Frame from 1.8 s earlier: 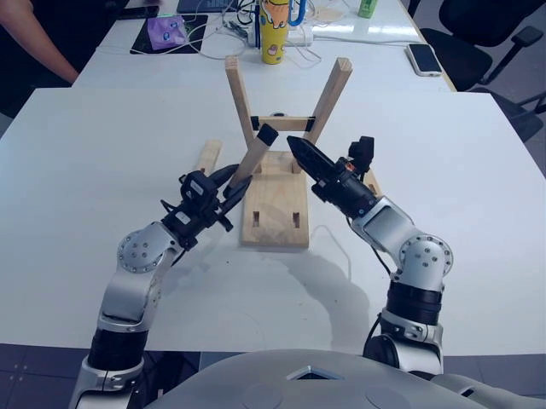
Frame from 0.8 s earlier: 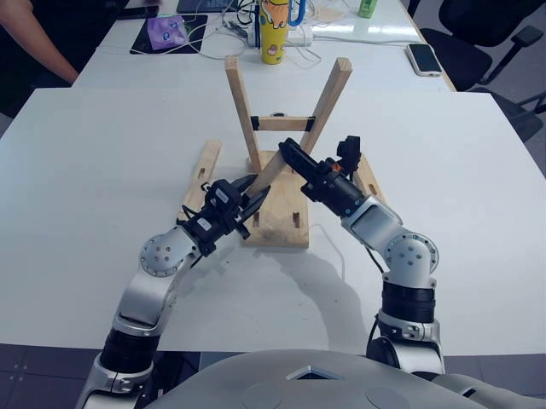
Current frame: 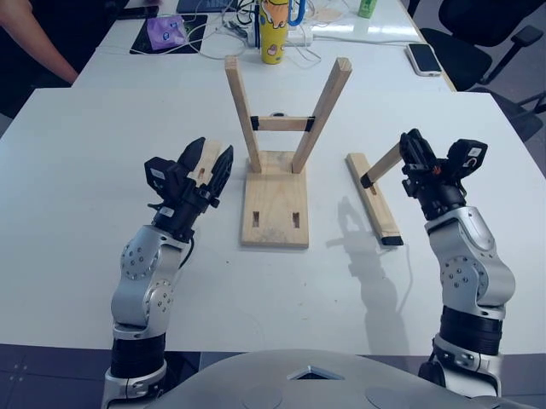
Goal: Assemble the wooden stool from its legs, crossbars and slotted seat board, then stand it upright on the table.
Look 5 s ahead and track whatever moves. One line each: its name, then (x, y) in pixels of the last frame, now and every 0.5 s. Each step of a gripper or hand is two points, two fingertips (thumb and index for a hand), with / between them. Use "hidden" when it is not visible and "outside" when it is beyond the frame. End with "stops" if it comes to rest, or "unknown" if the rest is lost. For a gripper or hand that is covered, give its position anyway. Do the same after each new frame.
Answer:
short wooden crossbar with black ends: (389, 160) (397, 161) (393, 170) (386, 170) (382, 171) (384, 169) (384, 169) (384, 170) (384, 170) (386, 170) (380, 170)
left gripper: (204, 137)/(232, 145) (205, 140)/(233, 148) (205, 141)/(232, 149) (204, 139)/(232, 147) (207, 142)/(233, 151) (207, 147)/(234, 156) (210, 149)/(236, 157) (213, 149)/(238, 157) stops
right gripper: (404, 134)/(415, 129) (411, 136)/(423, 131) (407, 144)/(418, 139) (394, 146)/(404, 142) (390, 147)/(399, 143) (392, 128)/(410, 126) (392, 117)/(408, 116) (391, 109)/(401, 109) (398, 93)/(405, 92) (442, 31)/(451, 31) (395, 82)/(401, 82)

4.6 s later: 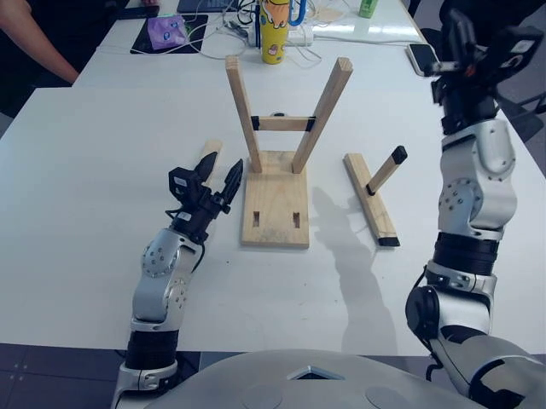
short wooden crossbar with black ends: (386, 170) (379, 170) (381, 170) (379, 170) (378, 170) (379, 169) (398, 137) (429, 84) (393, 108) (366, 128) (353, 140)
slotted wooden leg: (370, 199) (369, 197) (372, 199) (370, 197) (369, 197) (370, 194) (371, 156) (372, 94) (334, 125) (308, 151) (299, 169)
left gripper: (217, 152)/(242, 158) (217, 149)/(241, 156) (214, 152)/(240, 158) (216, 153)/(243, 160) (213, 153)/(249, 163) (212, 154)/(254, 165) (214, 153)/(255, 165) (214, 150)/(256, 164) (227, 161)/(260, 175) (239, 165)/(265, 179) (251, 159)/(271, 172)
right gripper: (451, 11)/(461, 12) (381, 100)/(386, 100) (322, 104)/(327, 102) (341, 171)/(347, 167) (355, 203)/(372, 197) (363, 204)/(386, 198) (364, 173)/(387, 171) (362, 123)/(386, 125) (333, 155)/(353, 153) (315, 181)/(330, 175) (310, 198)/(323, 188)

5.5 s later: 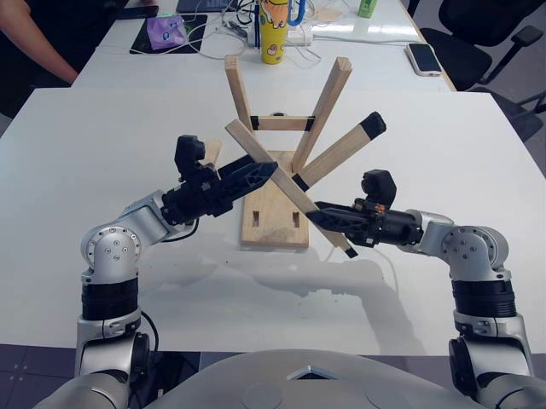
short wooden crossbar with black ends: (339, 152) (338, 158) (279, 142) (270, 137) (278, 137) (284, 142) (288, 155) (286, 161) (282, 166) stops
slotted wooden leg: (290, 187) (289, 193) (230, 175) (222, 162) (229, 152) (235, 149) (240, 157) (239, 162) (236, 166) stops
wooden seat board with two joined legs: (280, 167) (280, 167) (280, 167) (279, 160) (279, 152) (278, 147) (277, 147) (274, 149) (270, 150) stops
left gripper: (263, 153)/(278, 164) (261, 163)/(277, 172) (204, 152)/(220, 159) (202, 141)/(219, 154) (216, 133)/(234, 153) (227, 131)/(244, 155) (232, 139)/(248, 164) (230, 145)/(246, 170) (227, 151)/(242, 175) outside outside
right gripper: (305, 215)/(316, 202) (305, 221)/(314, 206) (307, 230)/(312, 206) (304, 215)/(312, 195) (300, 193)/(312, 181) (295, 183)/(309, 177) (287, 189)/(300, 186) (283, 190)/(296, 188) (281, 191)/(294, 188) stops

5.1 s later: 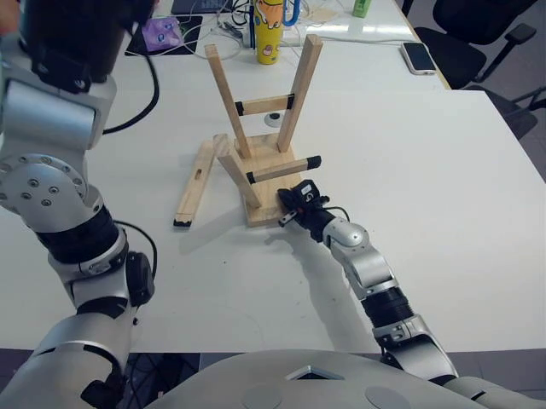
short wooden crossbar with black ends: (283, 170) (282, 167) (282, 164) (282, 162) (283, 162) (276, 164) (268, 166) (261, 168) stops
slotted wooden leg: (237, 170) (236, 167) (235, 164) (236, 162) (237, 161) (230, 161) (220, 162) (212, 162) stops
slotted wooden leg: (197, 183) (197, 183) (197, 183) (198, 183) (199, 182) (195, 181) (190, 180) (107, 44) (294, 47) (331, 198) (327, 204)
left gripper: outside (230, 27)/(240, 31) (162, 61)/(179, 62) (138, 120)/(160, 120) (172, 183)/(194, 182) (177, 197)/(198, 197) (175, 200)/(195, 199) (87, 49)/(127, 49) (249, 82)/(286, 104) (278, 218)/(293, 240) (274, 226)/(288, 247)
right gripper: (278, 190)/(292, 187) (277, 187)/(290, 185) (276, 183)/(288, 180) (293, 185)/(305, 183) (322, 192)/(334, 190) (314, 198)/(327, 195) (297, 203)/(311, 199) (291, 207)/(303, 201) (305, 203)/(319, 197) (362, 198)/(369, 187) (365, 186)/(356, 178)

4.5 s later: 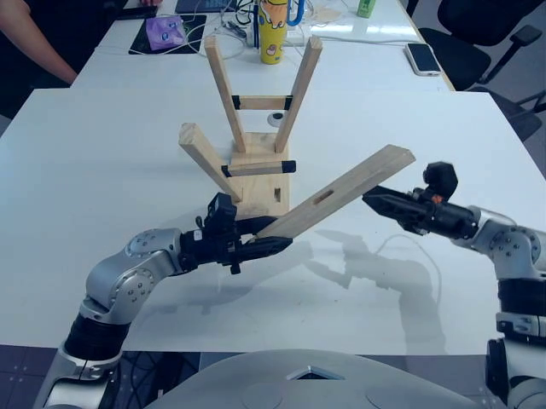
short wooden crossbar with black ends: (259, 169) (259, 169) (259, 169) (259, 169) (259, 169) (261, 174) (262, 180) (255, 176) (249, 173) (242, 170) (239, 169)
slotted wooden leg: (210, 162) (210, 162) (210, 162) (210, 162) (210, 162) (210, 168) (211, 174) (205, 170) (199, 165) (194, 161) (191, 160)
slotted wooden leg: (331, 198) (327, 204) (324, 211) (352, 211) (362, 170) (342, 166) (322, 162) (310, 163) (297, 164) (285, 164) (283, 163)
wooden seat board with two joined legs: (260, 147) (260, 147) (260, 147) (260, 147) (260, 147) (261, 150) (261, 154) (258, 153) (254, 152) (251, 151) (249, 150)
left gripper: (278, 218)/(293, 240) (274, 226)/(288, 247) (273, 234)/(286, 254) (274, 217)/(284, 239) (258, 199)/(271, 222) (260, 204)/(273, 228) (263, 208)/(275, 233) (259, 206)/(272, 231) (256, 204)/(270, 228) (253, 203)/(267, 226) (251, 133)/(262, 147)
right gripper: (362, 198)/(369, 187) (365, 186)/(356, 178) (359, 187)/(350, 181) (384, 187)/(377, 181) (392, 147)/(388, 138) (362, 150)/(360, 134) (332, 154)/(333, 130) (315, 157)/(317, 133) (297, 160)/(301, 135) (280, 163)/(285, 138) (277, 162)/(283, 137)

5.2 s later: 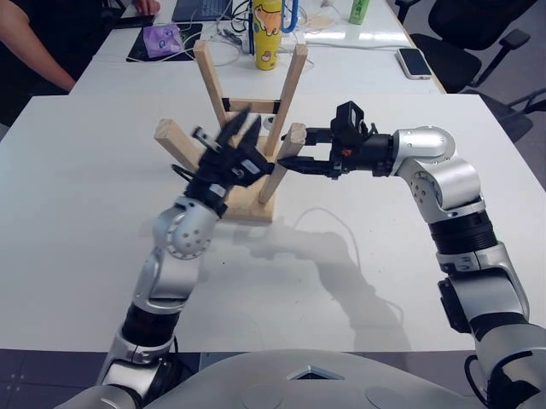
short wooden crossbar with black ends: (238, 169) (235, 169) (237, 169) (238, 167) (237, 167) (239, 168) (241, 169) (240, 168) (239, 168) (253, 166) (279, 165)
slotted wooden leg: (189, 159) (187, 158) (189, 158) (189, 156) (188, 156) (191, 157) (194, 158) (192, 157) (191, 156) (207, 159) (235, 165)
slotted wooden leg: (282, 163) (279, 163) (280, 162) (282, 160) (282, 159) (284, 160) (286, 161) (285, 161) (284, 161) (297, 157) (322, 148)
wooden seat board with two joined legs: (248, 149) (246, 148) (247, 148) (249, 146) (248, 145) (250, 145) (252, 146) (251, 145) (251, 144) (257, 144) (267, 144)
left gripper: (251, 106)/(260, 115) (251, 90)/(256, 94) (242, 175)/(245, 177) (240, 191)/(244, 193) (240, 189)/(243, 191) (241, 189)/(245, 190) (244, 188)/(247, 190) (243, 188)/(247, 190) (209, 187)/(213, 188) (181, 172)/(185, 173) (222, 151)/(226, 153)
right gripper: (276, 161)/(282, 136) (274, 161)/(278, 136) (275, 160)/(279, 136) (284, 192)/(289, 171) (319, 125)/(322, 114) (284, 51)/(290, 49) (238, 86)/(241, 81) (279, 53)/(283, 50) (328, 83)/(332, 81) (335, 145)/(340, 143) (327, 148)/(334, 146)
human hand: (146, 15)/(154, 14) (144, 15)/(153, 14) (146, 16)/(154, 14) (148, 11)/(156, 10) (146, 8)/(154, 7) stops

